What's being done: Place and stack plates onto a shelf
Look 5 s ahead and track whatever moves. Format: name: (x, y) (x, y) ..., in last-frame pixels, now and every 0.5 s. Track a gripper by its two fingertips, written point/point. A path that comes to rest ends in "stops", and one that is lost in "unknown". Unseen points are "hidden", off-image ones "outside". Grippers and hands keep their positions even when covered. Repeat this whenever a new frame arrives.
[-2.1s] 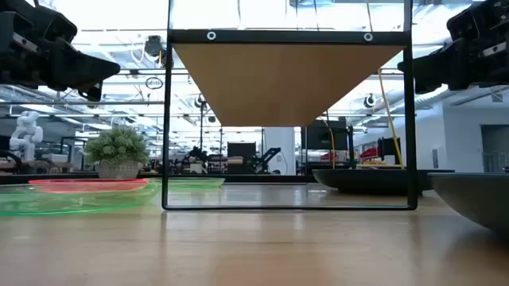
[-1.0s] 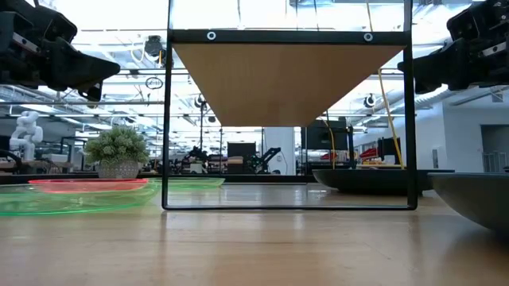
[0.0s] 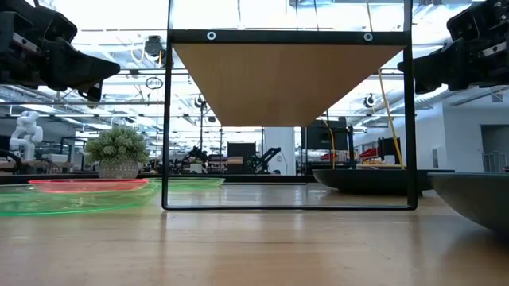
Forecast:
robot's left gripper: (118, 68)/(118, 68) (118, 68)/(118, 68) (118, 68)/(118, 68) (118, 68)/(118, 68) (118, 68)/(118, 68) (118, 68)/(118, 68) (118, 68)/(118, 68) (118, 68)/(118, 68) (122, 57)/(122, 57) (124, 23)/(124, 23) outside
robot's right gripper: (401, 82)/(401, 82) (401, 81)/(401, 81) (401, 75)/(401, 75) (397, 54)/(397, 54) (384, 14)/(384, 14) outside outside outside outside outside outside

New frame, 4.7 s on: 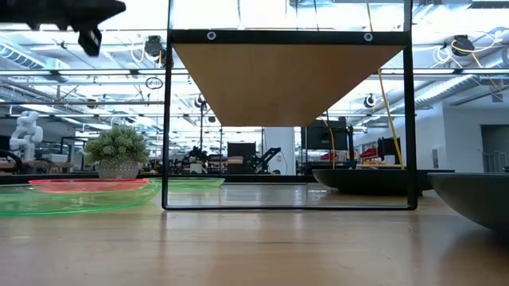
robot's left gripper: (127, 6)/(127, 6) outside outside outside outside outside outside outside outside outside outside
robot's right gripper: outside outside outside (362, 17)/(362, 17) (366, 85)/(366, 85) (375, 124)/(376, 124) (378, 142)/(388, 144) (378, 146)/(385, 147) (404, 164)/(409, 165) (394, 163)/(391, 162) (407, 178)/(398, 175)

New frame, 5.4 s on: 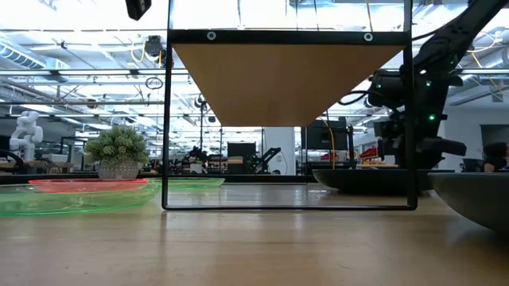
purple plate: hidden hidden (380, 168) (374, 151) (371, 116) (371, 80) (340, 51) (304, 44) (275, 42) hidden hidden
robot's right gripper: (410, 190)/(405, 187) (395, 188)/(395, 187) (390, 167)/(390, 167) (385, 148)/(385, 148) (380, 111)/(380, 111) (381, 64)/(381, 64) (354, 45)/(354, 45) (329, 45)/(329, 45) (304, 56)/(304, 56) (293, 70)/(293, 70) (290, 75)/(290, 75)

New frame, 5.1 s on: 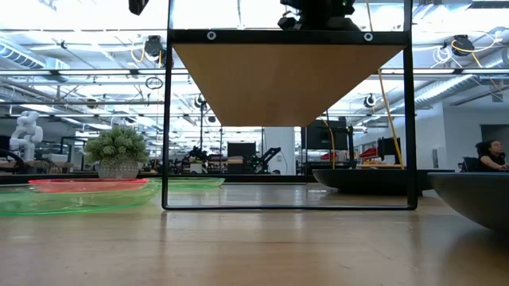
robot's left gripper: outside outside outside outside outside outside outside outside (172, 11)/(172, 11) (128, 39)/(128, 38) (68, 93)/(64, 91)
robot's right gripper: (288, 78)/(288, 78) (294, 94)/(294, 94) (293, 98)/(293, 98) (294, 102)/(291, 100) (284, 93)/(282, 92) (281, 91)/(279, 90) (287, 70)/(282, 69) (299, 23)/(298, 31) outside/(310, 11) outside outside

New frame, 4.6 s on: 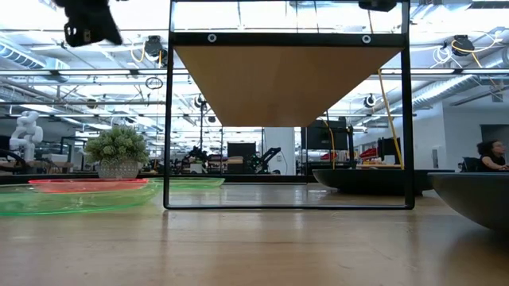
translucent pink plate: (89, 186) (89, 186) (89, 186) (89, 186) (89, 186) (87, 185) (103, 162) (123, 118) (139, 69) (166, 40) (216, 18)
robot's left gripper: (120, 44)/(120, 44) (62, 103)/(54, 99) (56, 141)/(36, 140) (58, 171)/(41, 174) (62, 187)/(45, 194) (55, 189)/(54, 189) (75, 150)/(75, 150) (91, 97)/(91, 97) (97, 47)/(97, 47) (115, 26)/(115, 26) (172, 15)/(172, 15)

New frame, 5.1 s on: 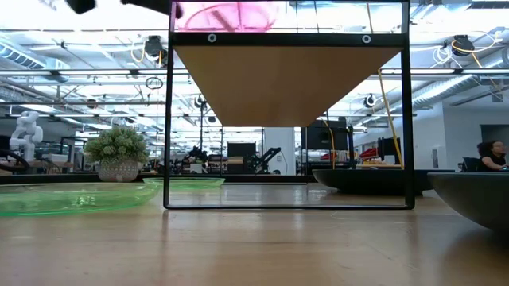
translucent pink plate: (227, 13) (266, 11) (272, 20) (281, 35) hidden hidden hidden hidden hidden hidden hidden
robot's left gripper: (183, 15)/(183, 15) (219, 22)/(219, 22) (218, 22)/(217, 22) (229, 46)/(229, 46) (240, 44)/(233, 48) (244, 44)/(234, 50) (234, 57)/(223, 64) (241, 56)/(231, 62) (227, 29)/(220, 31) (216, 18)/(211, 18) (217, 19)/(213, 19)
robot's right gripper: outside outside outside outside outside outside outside (347, 42)/(350, 48) (353, 79)/(356, 84) (347, 76)/(349, 79) (346, 78)/(347, 78)

